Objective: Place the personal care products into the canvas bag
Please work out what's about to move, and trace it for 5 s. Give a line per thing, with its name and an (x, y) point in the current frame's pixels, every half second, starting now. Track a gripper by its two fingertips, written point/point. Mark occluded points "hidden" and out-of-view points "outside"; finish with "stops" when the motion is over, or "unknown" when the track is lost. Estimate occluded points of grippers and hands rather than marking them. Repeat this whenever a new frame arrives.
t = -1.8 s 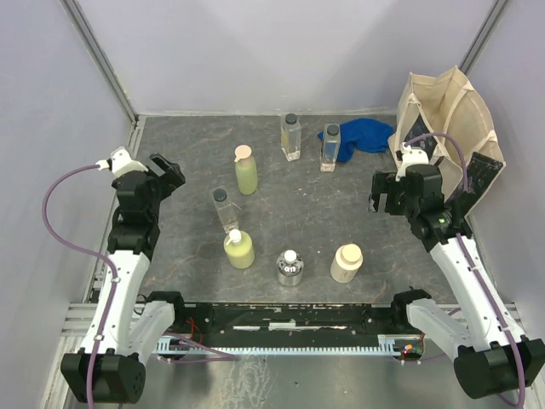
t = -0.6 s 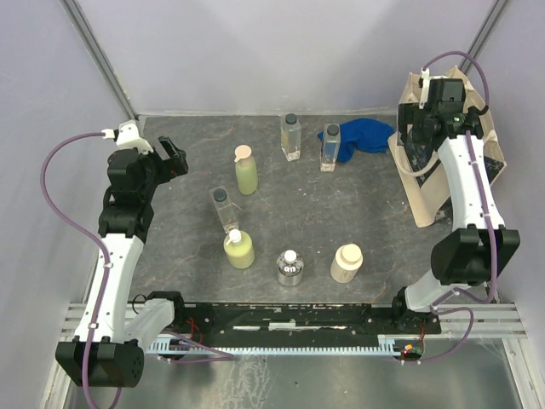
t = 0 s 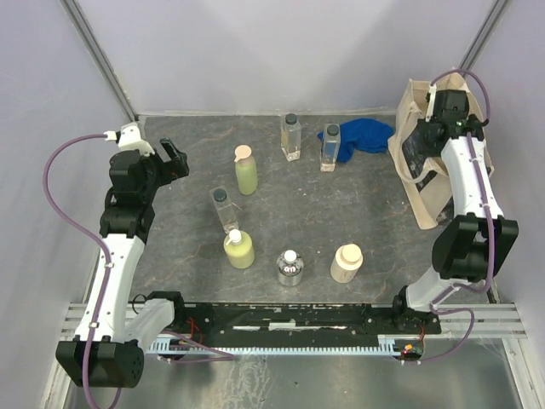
beige canvas bag: (441, 150) (408, 174) (381, 194) (384, 194) (388, 194) (391, 192) (394, 190) stops
clear square bottle with dark cap: (330, 148) (330, 148) (330, 148) (330, 148) (330, 148) (330, 148) (330, 148) (330, 148) (328, 148) (326, 145) (336, 109)
robot's left gripper: (154, 163)/(183, 154) (155, 163)/(185, 154) (166, 162)/(194, 156) (189, 146)/(216, 143) (210, 119)/(239, 117) (210, 119)/(239, 115) (209, 120)/(238, 116) (213, 124)/(241, 120) (215, 123)/(243, 120) (241, 117)/(269, 117) (274, 113)/(301, 120)
robot's right gripper: (426, 154)/(426, 154) (409, 184)/(409, 184) (378, 213)/(379, 213) (373, 204)/(397, 201) (351, 130)/(381, 126) (315, 103)/(342, 98) (317, 120)/(343, 115) (321, 135)/(344, 129) (324, 142)/(337, 139) (324, 140)/(337, 137) (332, 100)/(347, 98)

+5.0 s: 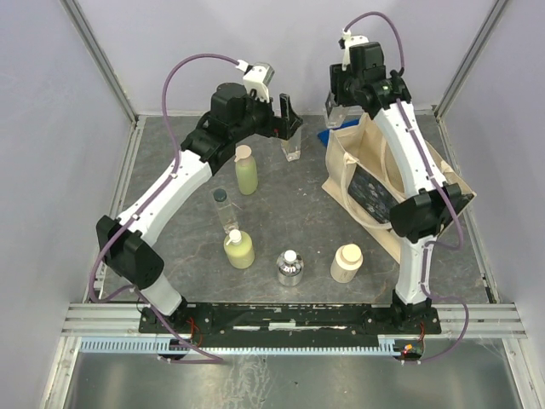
clear square bottle with dark cap: (337, 106) (368, 89) (388, 138) (392, 162) (377, 167) hidden hidden hidden hidden (364, 176) hidden
robot's left gripper: (276, 114)/(302, 121) (314, 128)/(335, 140) (330, 125)/(348, 137) (341, 137)/(352, 145) (344, 144)/(345, 144) (344, 146)/(345, 146) (343, 148)/(343, 148) (342, 149)/(342, 149) (341, 146)/(341, 146) stops
robot's right gripper: (333, 97)/(349, 95) (367, 77)/(386, 75) (398, 111)/(419, 108) (383, 145)/(402, 142) (370, 147)/(387, 144) (356, 154)/(372, 153) (355, 162)/(369, 161) (354, 167)/(369, 167) (356, 148)/(384, 148) (377, 136)/(410, 138) (336, 208)/(362, 199)

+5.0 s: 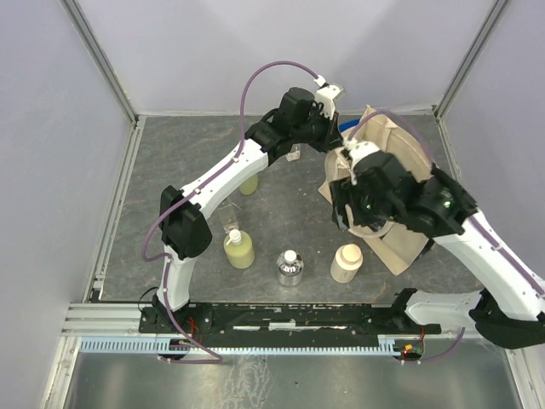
clear square bottle with dark cap: hidden (364, 176) (364, 176) (364, 176) (364, 176) (364, 176) (364, 176) hidden (362, 177) (359, 177) (350, 176)
cream bottle: (347, 263) (347, 263) (347, 263) (347, 263) (347, 263) (347, 263) (344, 246) (357, 202) (379, 173) (381, 170) (371, 167)
robot's left gripper: (342, 142)/(342, 142) (341, 142)/(341, 142) (341, 142)/(341, 142) (339, 144)/(339, 144) (339, 144)/(339, 144) (338, 144)/(338, 144) (338, 144)/(338, 144) (337, 145)/(337, 145) (334, 148)/(334, 148) stops
robot's right gripper: (333, 216)/(359, 207) (335, 260)/(359, 249) (331, 258)/(354, 249) (339, 259)/(360, 251) (339, 259)/(359, 251) (338, 256)/(353, 250) (342, 245)/(358, 238) (346, 194)/(365, 189) (377, 128)/(399, 125) (371, 150)/(389, 148) (363, 148)/(379, 144)

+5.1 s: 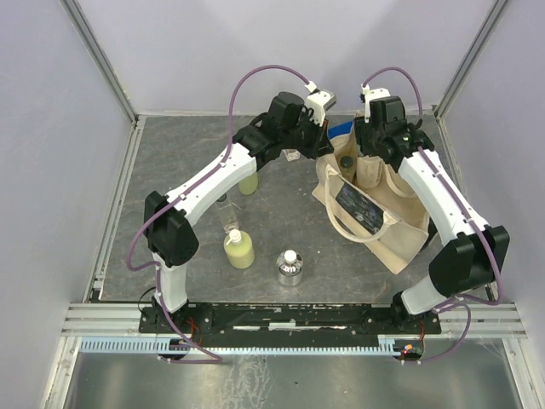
cream bottle: (370, 167) (367, 173) (369, 182) (369, 188) stops
robot's right gripper: (363, 146)/(378, 143) (360, 161)/(375, 159) (362, 172)/(377, 171) (363, 136)/(390, 137) (367, 119)/(397, 118) (321, 187)/(347, 171) (291, 237)/(310, 217) (281, 258)/(294, 242) (284, 265)/(295, 251) (281, 268)/(292, 255) (285, 262)/(291, 256)

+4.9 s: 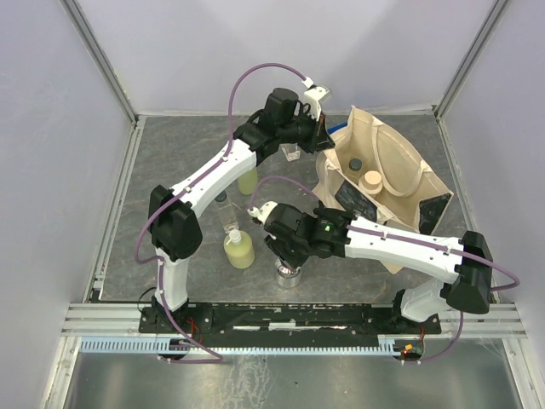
silver bottle with white cap: (289, 269) (309, 225) (354, 185) (383, 176) (380, 188) (372, 187) (370, 190) (374, 198) (376, 206) stops
robot's left gripper: (332, 144)/(332, 144) (332, 144)/(332, 144) (332, 144)/(332, 144) (332, 144)/(332, 144) (331, 146)/(331, 146) (330, 146)/(331, 146) (330, 146)/(330, 146) (331, 144)/(331, 144) (331, 143)/(331, 143) (325, 138)/(335, 145) (280, 103)/(302, 104)
robot's right gripper: (285, 263)/(291, 256) (299, 239)/(306, 232) (348, 166)/(359, 160) (381, 150)/(393, 145) (376, 179)/(386, 176) (367, 175)/(376, 173) (362, 173)/(371, 172) (368, 189)/(377, 187) (368, 190)/(392, 186) (376, 152)/(406, 148) (389, 151)/(422, 145)

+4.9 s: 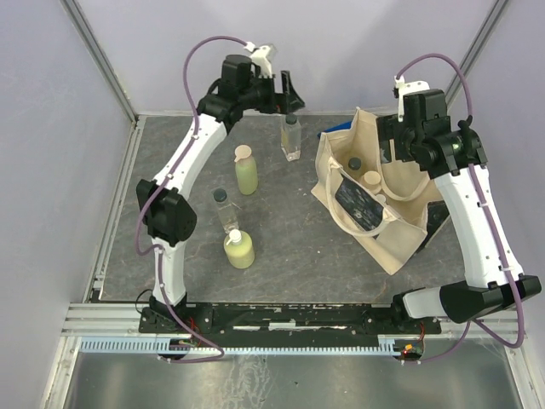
robot's left gripper: (283, 104)/(305, 106) (269, 122)/(293, 120) (275, 120)/(300, 120) (277, 133)/(301, 132) (278, 130)/(297, 129) (273, 131)/(290, 132) (260, 138)/(283, 141) (271, 139)/(293, 142) (271, 127)/(295, 129) (273, 124)/(292, 125) (275, 124)/(288, 124)

